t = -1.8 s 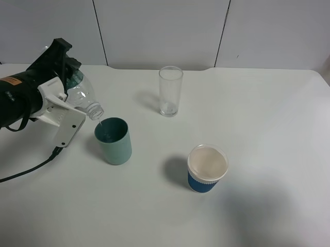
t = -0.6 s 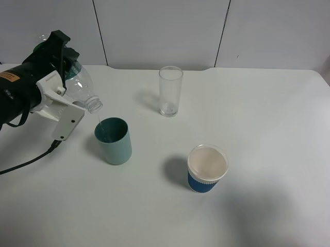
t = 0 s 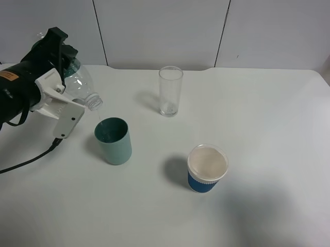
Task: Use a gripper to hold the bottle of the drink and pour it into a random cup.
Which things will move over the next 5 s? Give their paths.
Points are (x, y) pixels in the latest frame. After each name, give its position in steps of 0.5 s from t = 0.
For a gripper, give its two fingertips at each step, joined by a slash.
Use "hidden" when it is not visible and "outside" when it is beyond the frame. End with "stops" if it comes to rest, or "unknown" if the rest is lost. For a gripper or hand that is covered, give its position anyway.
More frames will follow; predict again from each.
clear plastic bottle with green label: (69, 70) (75, 61) (70, 48) (61, 40) (58, 53) (72, 74) (81, 89) (84, 95) stops
gripper: (77, 51)/(59, 73) (80, 48)/(76, 77) (71, 49)/(82, 67) (61, 48)/(81, 59) (64, 56)/(80, 66) (78, 75)/(93, 85) (86, 88)/(99, 98) (89, 94)/(102, 104) (90, 94)/(104, 105) (87, 89)/(107, 104) (84, 84)/(105, 98)

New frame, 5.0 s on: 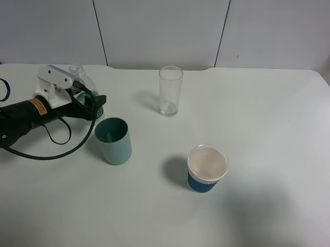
gripper: (86, 85)/(106, 99) (62, 77)/(91, 84) (36, 52)/(66, 58) (18, 34)/(49, 39) outside outside outside outside outside outside outside

